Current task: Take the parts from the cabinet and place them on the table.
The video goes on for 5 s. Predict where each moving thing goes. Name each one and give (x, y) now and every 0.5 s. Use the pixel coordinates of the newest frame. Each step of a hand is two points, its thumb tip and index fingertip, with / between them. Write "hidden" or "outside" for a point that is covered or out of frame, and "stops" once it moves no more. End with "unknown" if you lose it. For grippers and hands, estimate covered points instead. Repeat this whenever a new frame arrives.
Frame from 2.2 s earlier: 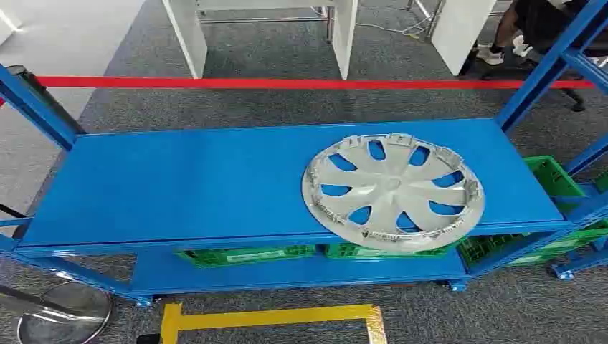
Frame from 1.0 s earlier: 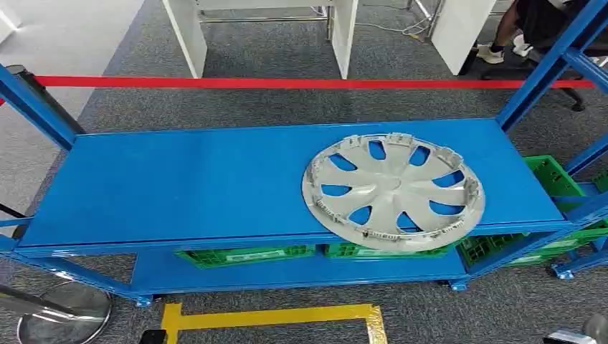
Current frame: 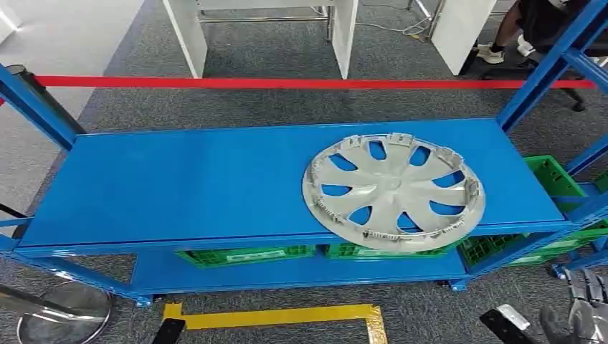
silver plastic hubcap: (393, 193) (393, 193) (393, 193) (393, 193) (393, 193) (393, 193) (393, 193) (393, 193) (388, 191) (390, 193) (342, 201)
right robot hand: (545, 310)/(567, 271) (517, 286)/(532, 243) (495, 260)/(504, 222) (485, 253)/(491, 216) (475, 246)/(477, 211) (462, 243)/(464, 209) (454, 240)/(452, 206) (438, 236)/(431, 202) (426, 241)/(418, 220) (403, 240)/(401, 214) (390, 285)/(391, 242)

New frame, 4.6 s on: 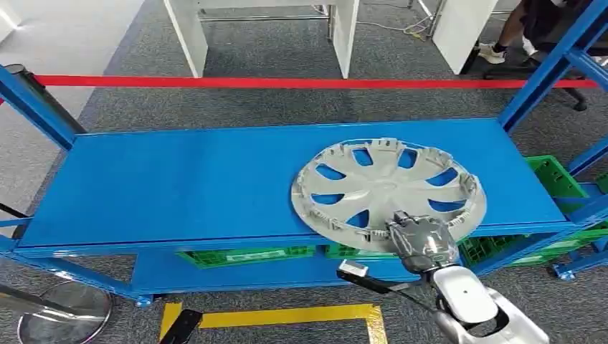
silver plastic hubcap: (389, 195) (331, 202) (243, 247) (290, 255) (365, 236) (394, 225) (392, 221) (384, 218) (371, 218) (350, 222) (333, 226)
right robot hand: (399, 241)/(396, 216) (388, 296)/(389, 249) (372, 328)/(385, 281) (404, 343)/(395, 310) (455, 343)/(438, 299) (459, 334)/(447, 283) (446, 318)/(437, 272) (436, 311)/(429, 270) (427, 311)/(422, 272) (415, 313)/(411, 273) (405, 314)/(402, 275)

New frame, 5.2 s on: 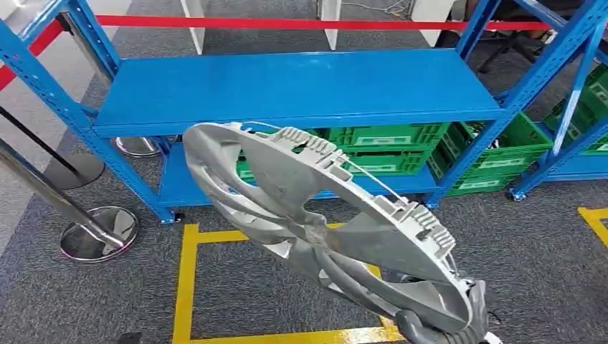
silver plastic hubcap: (326, 227) (307, 225) (300, 228) (301, 226) (298, 225) (304, 225) (300, 225) (289, 224) (285, 224) (278, 225) (266, 227)
right robot hand: (402, 315)/(397, 276) (387, 306)/(389, 270) (381, 305)/(382, 268) (380, 302)/(381, 266) (378, 302)/(379, 265) (381, 301)/(381, 266) (376, 301)/(379, 264) (369, 301)/(381, 260) (366, 302)/(382, 258) (360, 304)/(376, 257) (351, 305)/(365, 255)

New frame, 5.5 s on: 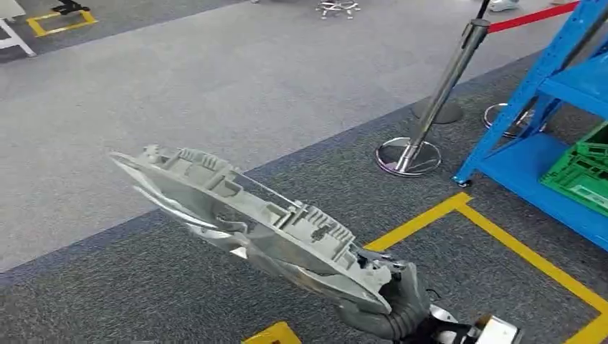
silver plastic hubcap: (255, 228) (246, 230) (236, 232) (244, 232) (255, 232) (266, 231) (270, 234) (255, 236) stops
right robot hand: (342, 307)/(354, 253) (335, 311)/(347, 255) (328, 315)/(340, 256) (334, 314)/(346, 257) (343, 312)/(356, 257) (352, 311)/(366, 258) (355, 315)/(369, 259) (348, 313)/(362, 258) stops

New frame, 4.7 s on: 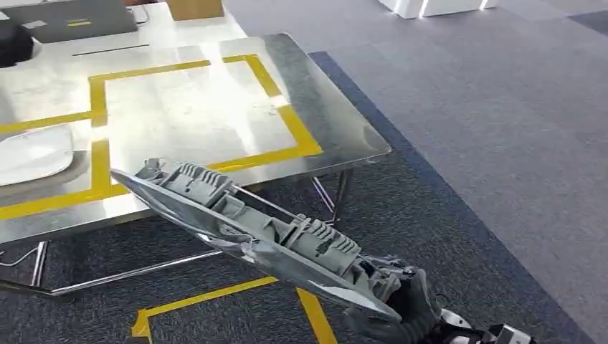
silver plastic hubcap: (258, 238) (258, 237) (258, 237) (259, 237) (262, 236) (264, 237) (270, 235) (277, 233) (282, 232) (287, 232) (289, 228)
right robot hand: (347, 315)/(361, 259) (346, 314)/(361, 259) (346, 313)/(360, 258) (348, 313)/(362, 257) (352, 313)/(366, 256) (354, 314)/(368, 257) (359, 314)/(373, 256) (364, 313)/(377, 254) (367, 313)/(380, 254) (370, 313)/(383, 256) (364, 304)/(378, 253)

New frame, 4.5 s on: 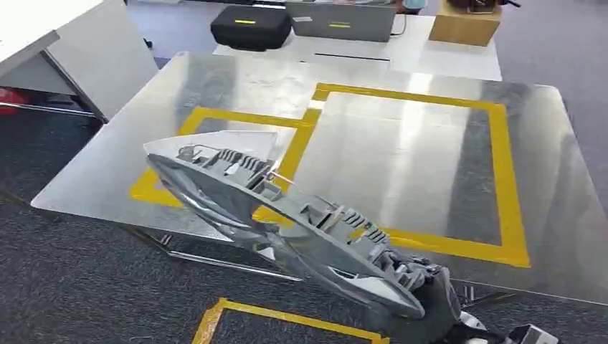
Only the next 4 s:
silver plastic hubcap: (287, 232) (289, 228) (291, 224) (292, 217) (290, 195) (316, 170) (326, 160) (319, 162) (309, 170)
right robot hand: (370, 313)/(383, 256) (364, 304)/(378, 253) (358, 296)/(373, 250) (349, 282)/(364, 241) (326, 245)/(343, 208) (334, 209)/(340, 178) (335, 194)/(329, 168) (324, 198)/(312, 175) (307, 207)/(280, 176)

